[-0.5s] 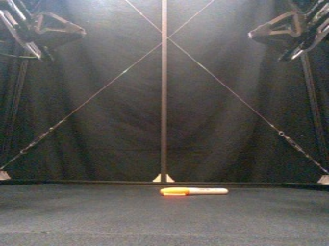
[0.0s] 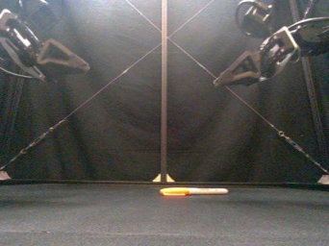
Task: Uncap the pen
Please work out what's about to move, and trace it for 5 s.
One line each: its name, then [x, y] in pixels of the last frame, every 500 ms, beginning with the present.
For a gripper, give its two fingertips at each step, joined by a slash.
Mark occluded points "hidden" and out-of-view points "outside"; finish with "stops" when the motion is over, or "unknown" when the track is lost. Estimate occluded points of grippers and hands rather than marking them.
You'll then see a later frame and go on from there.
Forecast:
white marker pen with orange tip: [198, 192] [198, 191] [198, 191] [199, 191] [200, 191] [170, 155] [154, 125] [151, 116] [155, 112] [174, 109] [181, 103]
orange pen cap: [174, 192] [174, 192] [174, 192] [173, 191] [172, 191] [140, 151] [127, 118] [125, 109] [122, 104] [108, 98] [91, 86]
robot's left gripper: [77, 63]/[77, 63] [84, 88]/[84, 88] [85, 90]/[84, 90] [86, 91]/[83, 88] [89, 92]/[83, 84] [108, 100]/[101, 84] [115, 107]/[114, 92] [116, 107]/[117, 94] [117, 100]/[117, 96] [101, 96]/[101, 92] [82, 85]/[81, 80]
robot's right gripper: [218, 77]/[218, 77] [202, 136]/[198, 136] [207, 165]/[202, 164] [210, 178]/[206, 176] [211, 179]/[210, 178] [178, 140]/[177, 141] [166, 118]/[166, 120] [163, 106]/[162, 108] [166, 103]/[166, 105] [187, 100]/[186, 101] [193, 95]/[192, 97]

